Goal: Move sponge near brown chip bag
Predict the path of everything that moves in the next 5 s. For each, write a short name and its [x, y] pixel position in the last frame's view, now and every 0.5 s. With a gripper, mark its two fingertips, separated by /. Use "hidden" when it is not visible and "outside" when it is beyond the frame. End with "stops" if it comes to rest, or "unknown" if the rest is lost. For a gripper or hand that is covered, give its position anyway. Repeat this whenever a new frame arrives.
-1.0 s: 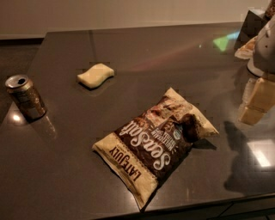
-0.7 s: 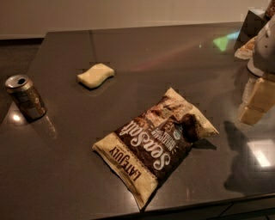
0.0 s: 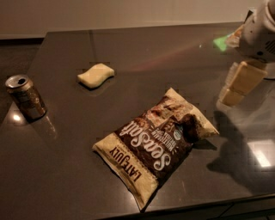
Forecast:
yellow sponge: [96, 76] [96, 76] [96, 76] [96, 76] [96, 76] [96, 76] [96, 76] [95, 77] [95, 77] [100, 77] [108, 75]
robot gripper: [222, 107]/[226, 43] [189, 83]/[199, 26] [162, 75]/[174, 23] [138, 79]/[150, 34] [115, 84]/[127, 44] [101, 86]/[111, 49] [93, 88]/[103, 55] [91, 89]/[98, 62] [93, 88]/[95, 73] [99, 85]/[101, 72] [109, 84]/[110, 70]

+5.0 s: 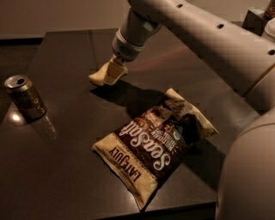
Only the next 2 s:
yellow sponge: [108, 75] [119, 79] [127, 86] [130, 88] [133, 90]
robot gripper: [109, 84]/[110, 70] [122, 89]/[122, 73] [132, 95]/[131, 79] [135, 99]/[134, 82] [138, 102]/[137, 85]

